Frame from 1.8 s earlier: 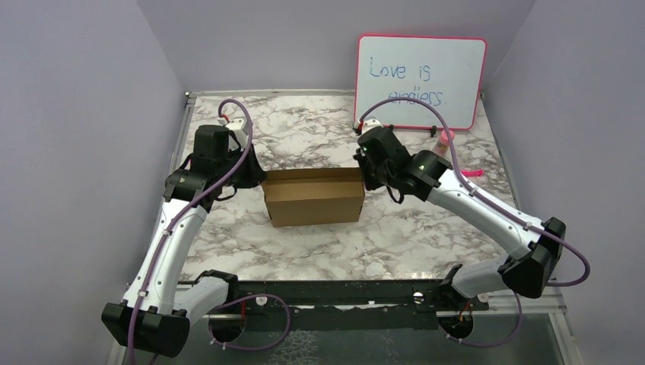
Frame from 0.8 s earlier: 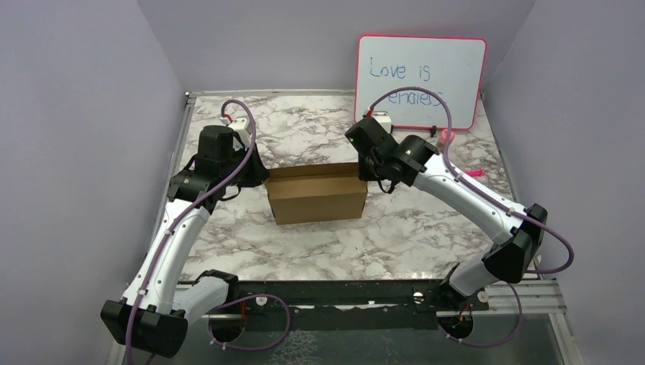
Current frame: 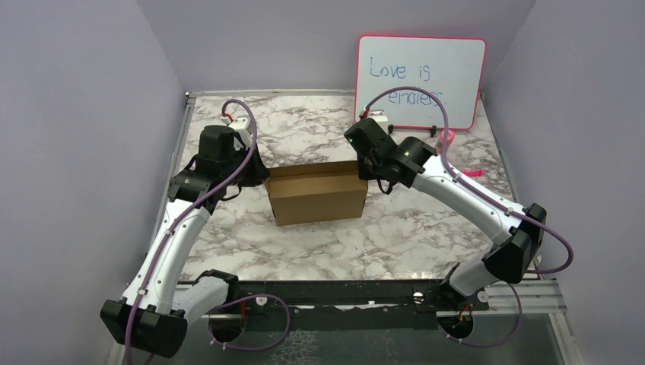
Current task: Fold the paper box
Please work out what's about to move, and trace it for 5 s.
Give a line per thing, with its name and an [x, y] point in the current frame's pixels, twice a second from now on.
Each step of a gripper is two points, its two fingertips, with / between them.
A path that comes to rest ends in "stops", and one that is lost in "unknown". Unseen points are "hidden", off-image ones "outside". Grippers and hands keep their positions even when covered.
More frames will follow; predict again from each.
robot's left gripper: [268, 172]/[270, 172] [267, 172]/[269, 172] [267, 172]/[269, 172] [267, 172]/[269, 172] [267, 172]/[269, 172] [267, 172]/[269, 172] [269, 173]/[271, 173] [271, 177]/[272, 177] [271, 179]/[272, 179] [273, 180]/[275, 179] [271, 187]/[285, 186]

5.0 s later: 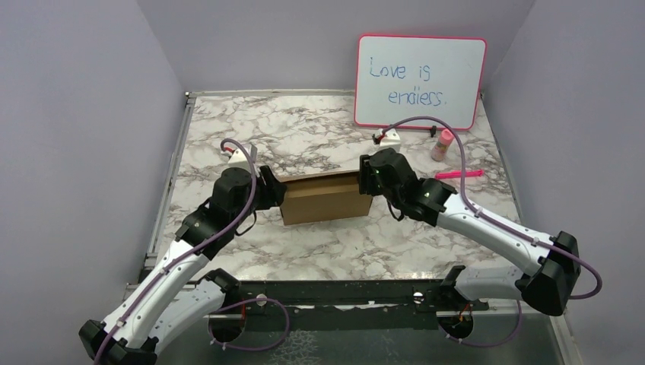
robot's left gripper: [271, 187]/[285, 186] [266, 181]/[289, 178] [265, 172]/[287, 165] [275, 185]/[288, 180] [275, 190]/[287, 184] [275, 189]/[284, 183] [275, 188]/[281, 183] [275, 187]/[281, 182] [275, 187]/[281, 183] [275, 187]/[279, 184] [271, 173]/[275, 170]
robot's right gripper: [360, 176]/[375, 173] [360, 169]/[387, 167] [368, 161]/[392, 163] [363, 173]/[381, 176] [360, 176]/[378, 178] [359, 176]/[374, 179] [360, 176]/[372, 178] [366, 177]/[377, 180] [366, 183]/[372, 183] [366, 183]/[372, 182] [360, 170]/[366, 169]

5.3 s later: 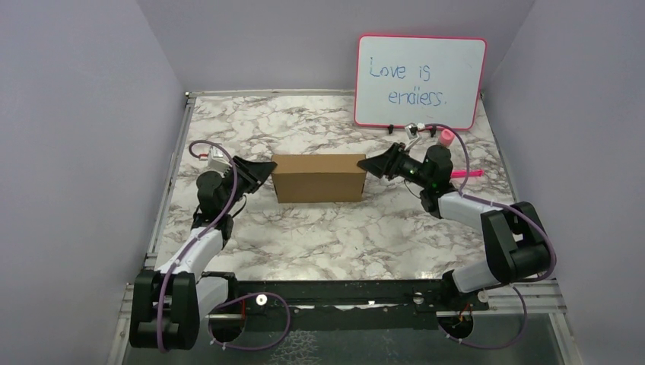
robot's left gripper: [271, 168]/[274, 164] [266, 175]/[268, 171] [266, 170]/[268, 167] [266, 168]/[268, 166] [267, 168]/[268, 165] [267, 166]/[268, 164] [267, 159]/[269, 157] [246, 138]/[261, 133] [227, 149]/[259, 148] [213, 161]/[247, 158] [211, 162]/[245, 157]
robot's right gripper: [359, 165]/[364, 164] [358, 167]/[362, 167] [358, 168]/[362, 169] [357, 174]/[363, 176] [359, 178]/[364, 179] [361, 182]/[364, 182] [362, 177]/[365, 177] [362, 166]/[375, 164] [336, 168]/[349, 147] [324, 178]/[326, 147] [322, 183]/[323, 155]

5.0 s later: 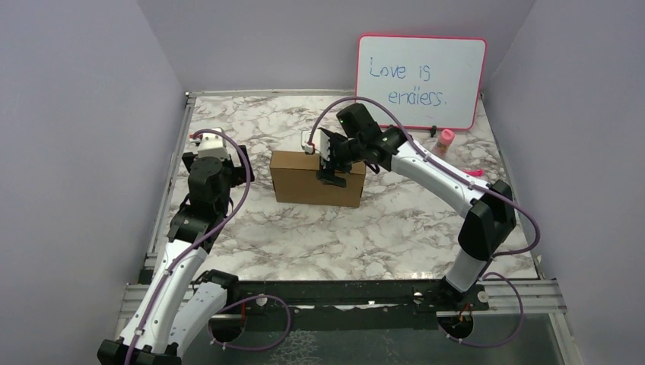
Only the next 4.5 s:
brown cardboard box: [317, 178] [318, 178] [317, 177] [313, 176] [307, 164] [305, 163] [307, 174] [308, 181] stops
robot's left gripper: [211, 162]/[244, 157] [211, 162]/[244, 157] [211, 162]/[245, 158] [211, 163]/[245, 159] [209, 163]/[243, 158] [208, 163]/[242, 159] [208, 163]/[242, 159] [211, 164]/[244, 160] [205, 167]/[239, 161] [189, 175]/[223, 165]
robot's right gripper: [322, 183]/[323, 155] [324, 182]/[326, 154] [326, 181]/[329, 155] [322, 182]/[323, 161] [316, 172]/[315, 153] [312, 178]/[310, 153] [319, 200]/[317, 170] [328, 202]/[340, 174] [391, 141]/[421, 139] [446, 147]/[479, 158]

